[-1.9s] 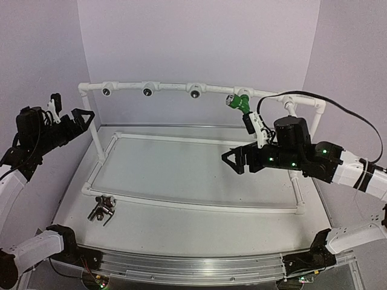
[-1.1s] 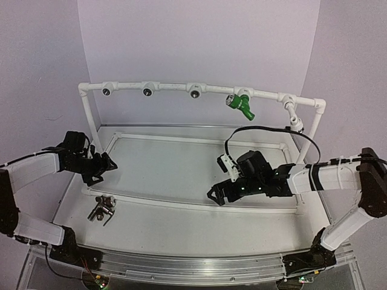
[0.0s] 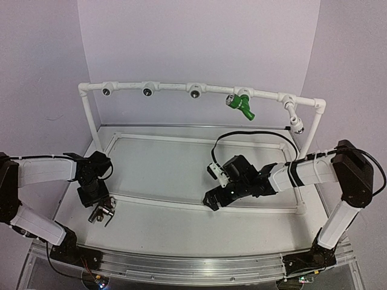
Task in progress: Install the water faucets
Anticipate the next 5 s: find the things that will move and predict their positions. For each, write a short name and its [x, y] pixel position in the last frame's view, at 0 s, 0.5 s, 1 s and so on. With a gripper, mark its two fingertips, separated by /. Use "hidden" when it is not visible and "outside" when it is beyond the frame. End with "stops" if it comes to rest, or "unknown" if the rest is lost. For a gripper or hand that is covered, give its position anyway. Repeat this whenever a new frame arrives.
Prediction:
dark metal lever faucet: [102, 211] [103, 207] [105, 203] [122, 186] [143, 177] [156, 183] [166, 188] [177, 179] [181, 171] [179, 182] [176, 190]
robot's left gripper: [91, 204]/[102, 199] [98, 202]/[102, 200] [100, 191]/[104, 190] [119, 164]/[122, 163] [148, 160]/[150, 159] [160, 167]/[163, 166] [157, 163]/[171, 162] [167, 170]/[170, 170] [173, 175]/[172, 176] [171, 182]/[171, 183] [166, 191]/[166, 192]
robot's right gripper: [204, 203]/[221, 191] [204, 203]/[221, 191] [205, 211]/[220, 194] [170, 210]/[183, 192] [149, 182]/[163, 177] [149, 186]/[157, 184] [160, 194]/[163, 192] [179, 183]/[181, 180] [176, 179]/[178, 176] [170, 178]/[180, 168] [163, 183]/[167, 179]

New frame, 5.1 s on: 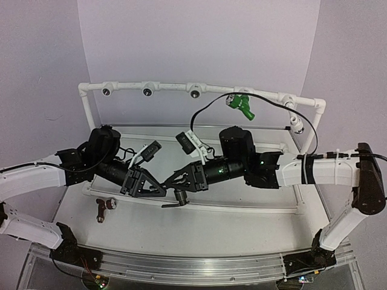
dark metal lever faucet: [175, 192] [174, 193] [173, 194] [173, 195] [184, 192] [203, 197] [230, 211] [238, 210] [252, 206] [262, 200] [266, 191]
white pipe frame: [198, 144] [198, 144] [198, 144] [198, 144] [198, 144] [198, 144] [198, 144] [199, 142] [199, 141] [186, 144] [184, 143]
green faucet: [240, 105] [240, 105] [240, 105] [240, 105] [240, 105] [240, 105] [240, 105] [239, 104] [237, 102] [227, 103] [226, 100]
white faucet: [294, 119] [294, 119] [294, 119] [294, 119] [294, 119] [294, 119] [294, 119] [293, 118] [292, 118] [282, 116] [279, 112]
robot's left gripper: [165, 193]/[165, 194] [164, 194]/[164, 196] [164, 195]/[164, 196] [164, 195]/[163, 197] [149, 166]/[155, 168] [110, 158]/[126, 150] [86, 152]/[104, 142] [86, 138]/[104, 132] [91, 126]/[100, 124] [77, 137]/[84, 134] [91, 142]/[100, 137]
robot's right gripper: [163, 186]/[165, 184] [163, 190]/[164, 187] [163, 192]/[165, 188] [164, 192]/[165, 190] [178, 187]/[180, 186] [197, 193]/[201, 191] [226, 207]/[230, 205] [235, 204]/[240, 203] [250, 198]/[255, 198] [261, 191]/[265, 191] [272, 182]/[276, 183]

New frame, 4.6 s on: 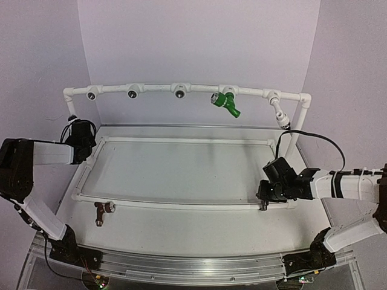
dark metal lever faucet: [263, 199] [266, 189] [269, 180] [263, 171] [241, 158] [228, 137] [220, 125] [212, 120] [214, 115] [215, 111] [214, 108]
brown faucet: [103, 211] [103, 212] [102, 213] [103, 218] [107, 231] stops
white pipe frame: [184, 144] [184, 142] [183, 140] [184, 140] [189, 145] [193, 146] stops
green faucet: [226, 103] [226, 100] [226, 97] [230, 95] [244, 97] [251, 97] hidden [251, 97] stops
white faucet: [281, 115] [278, 111] [276, 107] [278, 104] [288, 102] [291, 102] hidden [291, 102] stops
robot's left gripper: [76, 138]/[83, 135] [94, 143]/[103, 138] [144, 167]/[156, 165] [178, 194]/[191, 204] [210, 202]/[212, 206] [208, 198]/[218, 209] [186, 203]/[196, 213] [188, 205]/[193, 210] stops
robot's right gripper: [262, 191]/[266, 191] [273, 181]/[277, 181] [278, 175]/[282, 175] [260, 170]/[263, 170] [238, 153]/[241, 152] [220, 134]/[224, 131] [215, 118]/[219, 114] [202, 120]/[204, 115] [209, 108]/[212, 104] [208, 107]/[210, 102] [205, 104]/[208, 100]

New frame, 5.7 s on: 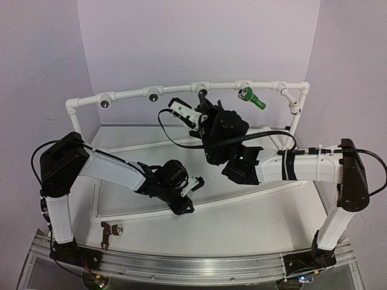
dark metal lever faucet: [209, 106] [209, 106] [209, 106] [210, 105] [211, 104] [213, 103] stops
brown faucet: [109, 233] [109, 233] [109, 233] [110, 233] [110, 233] [113, 233] [115, 234] stops
robot's left gripper: [189, 206]/[193, 212] [189, 206]/[193, 212] [189, 206]/[193, 212] [189, 206]/[194, 212] [189, 206]/[194, 212] [191, 205]/[196, 211] [194, 204]/[199, 209] stops
robot's right gripper: [200, 103]/[203, 99] [200, 103]/[203, 99] [201, 103]/[204, 99] [203, 102]/[206, 97] [205, 100]/[208, 96] [206, 99]/[210, 95] [207, 96]/[212, 92] [208, 95]/[213, 91] [210, 96]/[215, 93] [210, 95]/[214, 92] [208, 93]/[213, 92]

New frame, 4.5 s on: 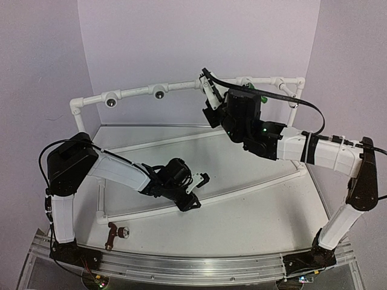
dark metal lever faucet: [216, 103] [213, 101] [212, 101] [211, 101] [210, 100] [208, 99] [205, 96] [207, 98] [209, 102] stops
green faucet: [253, 92] [253, 91] hidden hidden hidden [249, 86] [249, 85] [252, 89] [255, 92] stops
robot's right gripper: [210, 95]/[214, 92] [208, 93]/[213, 92] [207, 92]/[212, 91] [207, 91]/[212, 92] [210, 89]/[214, 91] [209, 87]/[211, 91] [208, 85]/[208, 90] [208, 89]/[209, 96] [201, 102]/[213, 121] [199, 139]/[225, 123] [212, 129]/[212, 100]

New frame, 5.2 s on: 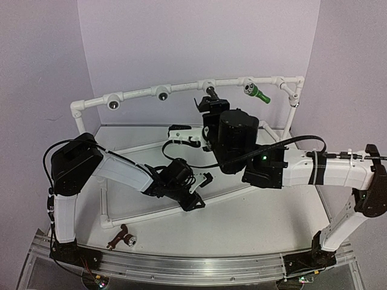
dark metal lever faucet: [210, 102] [210, 102] [210, 101] [210, 100] [209, 99] [212, 96] [217, 94] [220, 94] stops
robot's right gripper: [208, 123]/[205, 97] [209, 113]/[204, 93] [209, 104]/[207, 92] [205, 95]/[204, 90] [205, 93]/[205, 88] [206, 89]/[210, 85] [211, 86]/[217, 85] [215, 87]/[220, 89] [214, 82]/[228, 92] [208, 102]/[230, 103] [228, 138]/[235, 107]

